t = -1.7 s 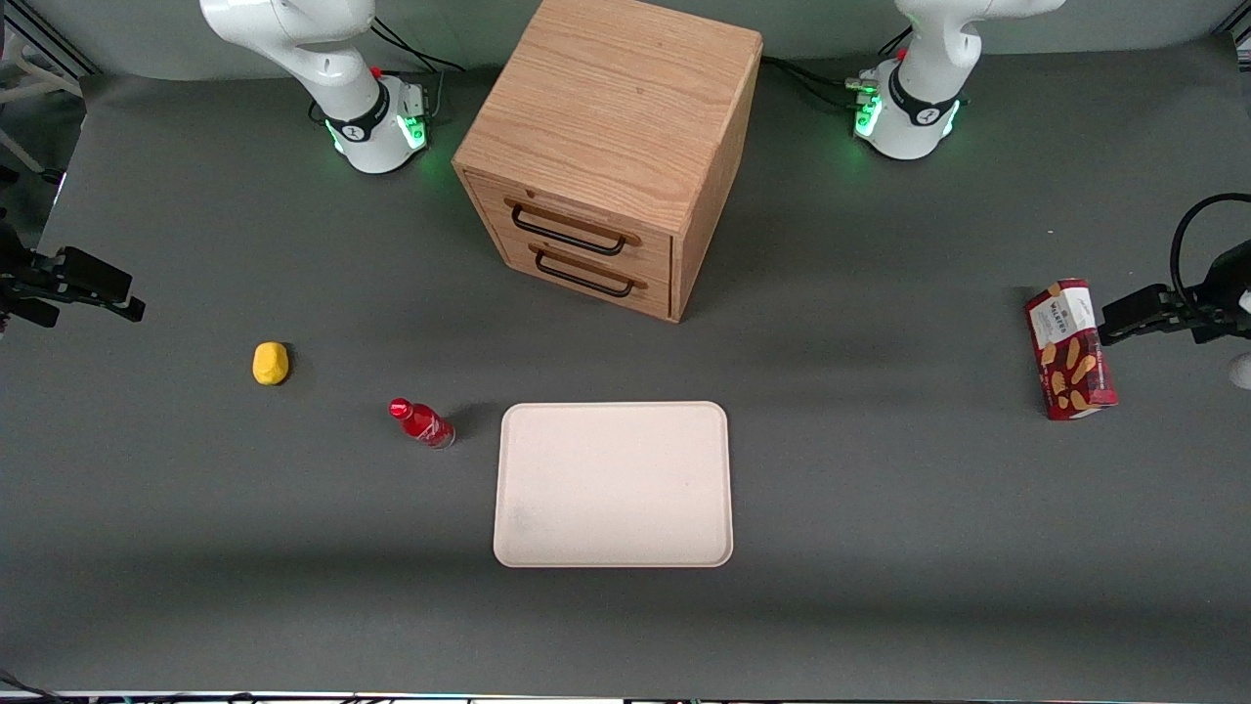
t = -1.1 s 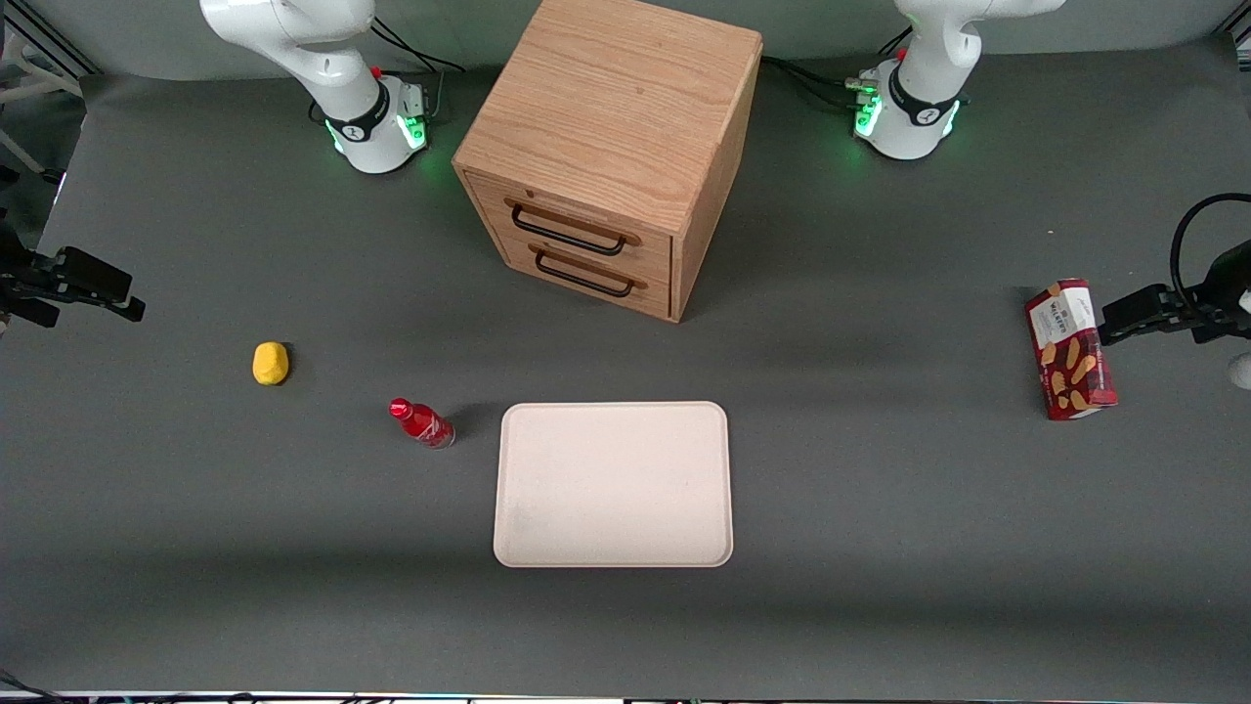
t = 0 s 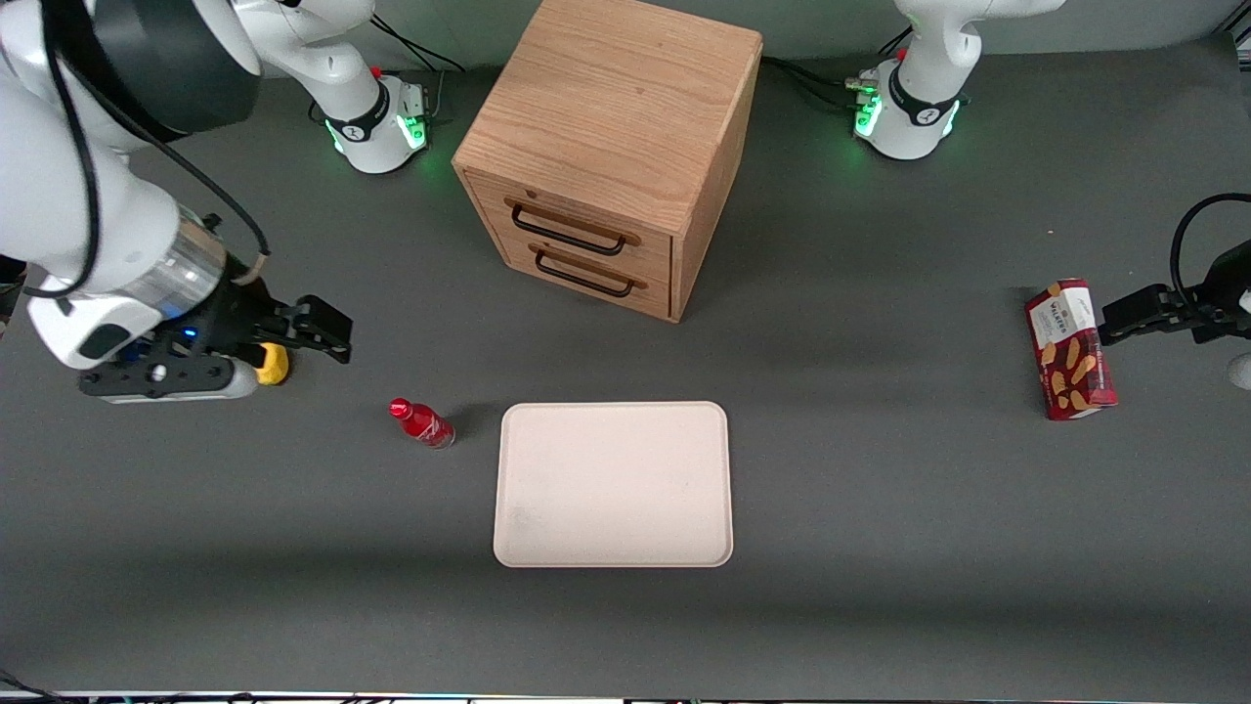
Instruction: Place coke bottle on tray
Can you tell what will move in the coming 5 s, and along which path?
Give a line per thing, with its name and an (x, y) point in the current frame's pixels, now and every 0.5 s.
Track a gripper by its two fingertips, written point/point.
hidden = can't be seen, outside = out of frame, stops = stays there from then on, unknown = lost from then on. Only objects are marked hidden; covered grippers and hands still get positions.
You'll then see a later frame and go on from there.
red coke bottle: (424, 422) (424, 422) (424, 422) (424, 422) (424, 422) (424, 422) (424, 422) (424, 422) (394, 407) (366, 381) (356, 363)
gripper: (267, 359)/(345, 355) (290, 367)/(367, 362) (334, 406)/(402, 403) (353, 427)/(415, 425) (367, 427)/(426, 426) (371, 422)/(429, 420) (383, 421)/(422, 420) (394, 422)/(412, 421) (366, 413)/(386, 413) (305, 361)/(328, 360) (300, 355)/(323, 355)

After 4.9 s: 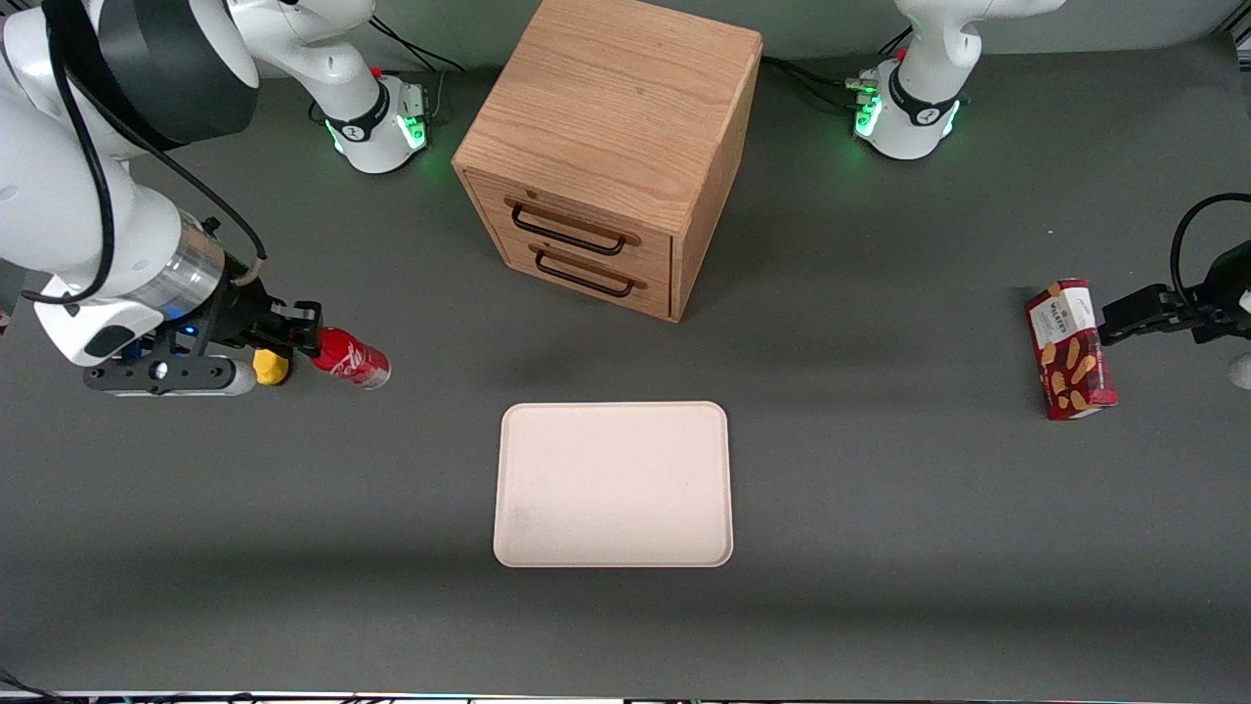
red coke bottle: (346, 356) (424, 408) (496, 458) (509, 482) (520, 495) stops
gripper: (294, 351)/(318, 350) (402, 402)/(424, 404) (463, 458)/(484, 462) (476, 483)/(496, 488) (488, 494)/(507, 498) (485, 495)/(510, 501) (455, 483)/(517, 498) (379, 386)/(452, 403) (269, 314)/(351, 323) (132, 325)/(212, 320) (82, 318)/(159, 312)

